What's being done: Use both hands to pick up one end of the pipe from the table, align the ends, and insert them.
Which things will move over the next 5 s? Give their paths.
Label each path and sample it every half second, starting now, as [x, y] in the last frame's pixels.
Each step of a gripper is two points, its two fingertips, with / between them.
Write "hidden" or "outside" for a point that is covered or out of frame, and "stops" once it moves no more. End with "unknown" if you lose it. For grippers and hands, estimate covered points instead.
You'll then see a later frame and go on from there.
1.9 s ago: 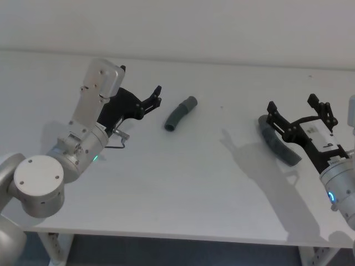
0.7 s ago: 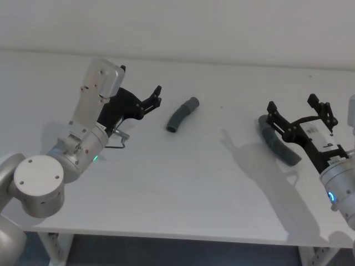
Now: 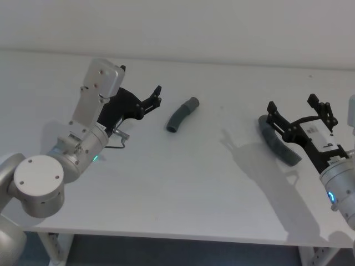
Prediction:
robot's left gripper: [125, 68]/[159, 89] [125, 68]/[159, 89] [127, 67]/[160, 87] [143, 66]/[173, 86] [152, 76]/[181, 95] [159, 86]/[186, 104] [164, 88]/[190, 107] [164, 89]/[189, 108] [167, 91]/[191, 110] [169, 95]/[192, 115] [171, 98]/[194, 117]
robot's right gripper: [271, 103]/[310, 95] [271, 103]/[310, 95] [271, 104]/[310, 96] [279, 107]/[317, 99] [283, 111]/[321, 102] [279, 118]/[316, 109] [270, 123]/[305, 113] [261, 128]/[296, 117] [256, 132]/[289, 121] [255, 133]/[288, 122] [257, 136]/[290, 126]

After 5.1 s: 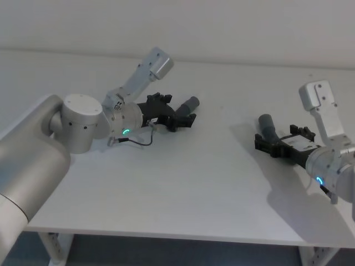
gray hose with white connector: [184, 112] [184, 112] [184, 112] [185, 111] [185, 110] [186, 106] [187, 97] [189, 90] [193, 85] [197, 77] [202, 69]
gray corrugated hose: [277, 142] [277, 142] [276, 141] [276, 140] [277, 139] [279, 135] [287, 120] [298, 104] [305, 96] [307, 103] [308, 113]
robot's left gripper: [171, 98]/[194, 118] [172, 99]/[195, 119] [175, 101]/[193, 116] [180, 106]/[187, 112] [180, 106]/[187, 112] [182, 102]/[188, 109] [185, 92]/[190, 100] [188, 83]/[191, 94] [192, 79]/[192, 91] [196, 75]/[193, 86] [201, 63]/[196, 74]
robot's right gripper: [257, 137]/[290, 127] [257, 140]/[289, 130] [260, 140]/[284, 132] [268, 138]/[277, 135] [268, 138]/[277, 135] [269, 133]/[279, 129] [278, 119]/[287, 114] [289, 105]/[299, 99] [297, 97]/[306, 89] [301, 102]/[310, 92] [302, 119]/[309, 108]

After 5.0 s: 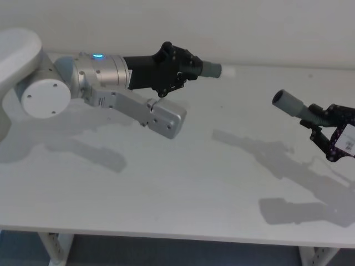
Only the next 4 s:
gray hose with white connector: [202, 69] [207, 66] [213, 63] stops
gray corrugated hose: [308, 113] [306, 106] [303, 100] [292, 97] [284, 93] [285, 88] [287, 83] [284, 78] [281, 76]
robot's left gripper: [201, 63]/[196, 74] [208, 58]/[204, 69] [211, 57]/[207, 68] stops
robot's right gripper: [302, 119]/[309, 108] [302, 110]/[309, 99] [299, 104]/[306, 93] [286, 104]/[291, 93] [278, 96]/[282, 85] [280, 90]/[284, 79] [284, 88]/[288, 77] [281, 83]/[284, 73] [278, 81]/[281, 71]

